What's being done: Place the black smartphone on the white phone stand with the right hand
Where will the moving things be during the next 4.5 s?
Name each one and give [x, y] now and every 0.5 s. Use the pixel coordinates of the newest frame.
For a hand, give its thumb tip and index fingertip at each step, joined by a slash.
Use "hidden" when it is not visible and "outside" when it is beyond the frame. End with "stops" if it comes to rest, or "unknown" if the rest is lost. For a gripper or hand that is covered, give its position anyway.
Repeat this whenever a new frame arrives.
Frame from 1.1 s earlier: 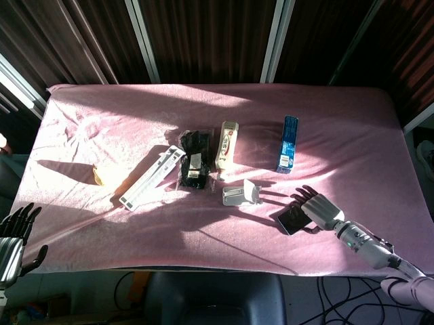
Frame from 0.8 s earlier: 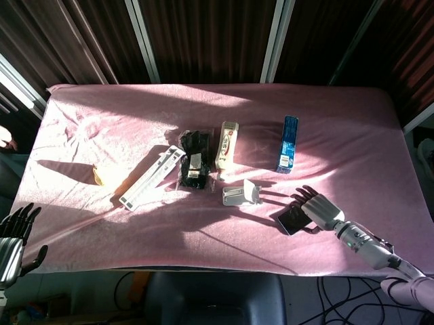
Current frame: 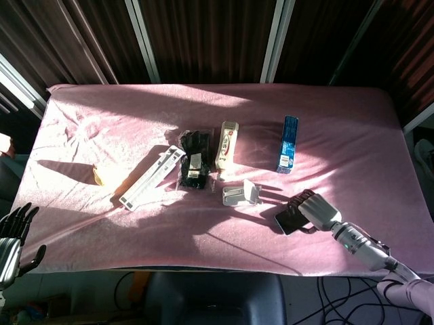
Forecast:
black smartphone: [294, 217] [289, 211] [283, 177] [257, 181] [247, 184] [246, 183] [246, 186] [246, 189] stops
right robot hand: [299, 227]/[288, 205] [295, 221]/[284, 197] [277, 190]/[279, 165] [252, 192]/[256, 172] [242, 193]/[246, 174] [241, 193]/[244, 173] [241, 195]/[243, 176] [241, 200]/[243, 176] [252, 210]/[259, 168] [293, 225]/[296, 180]

